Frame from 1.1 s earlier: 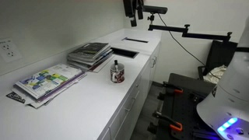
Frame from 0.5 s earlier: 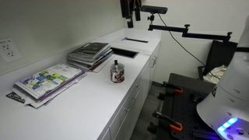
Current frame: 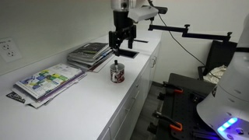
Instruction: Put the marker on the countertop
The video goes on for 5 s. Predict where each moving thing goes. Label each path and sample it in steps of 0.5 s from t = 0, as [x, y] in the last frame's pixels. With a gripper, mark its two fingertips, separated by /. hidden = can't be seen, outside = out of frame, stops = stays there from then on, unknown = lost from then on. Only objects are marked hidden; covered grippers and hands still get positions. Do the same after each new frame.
white marker with black cap: [118, 70] [118, 70] [118, 70] [117, 70] [117, 70] [117, 70] [111, 74] [105, 80] [98, 86] [90, 98] [86, 98]
gripper: [129, 48]/[117, 55] [128, 55]/[116, 62] [128, 58]/[115, 62] [122, 63]/[114, 64] [120, 66]/[114, 67] [117, 67]/[114, 67] [117, 57]/[114, 57] [111, 56]/[108, 56] [99, 79]/[94, 79] [92, 94]/[89, 95] [87, 90]/[79, 92]

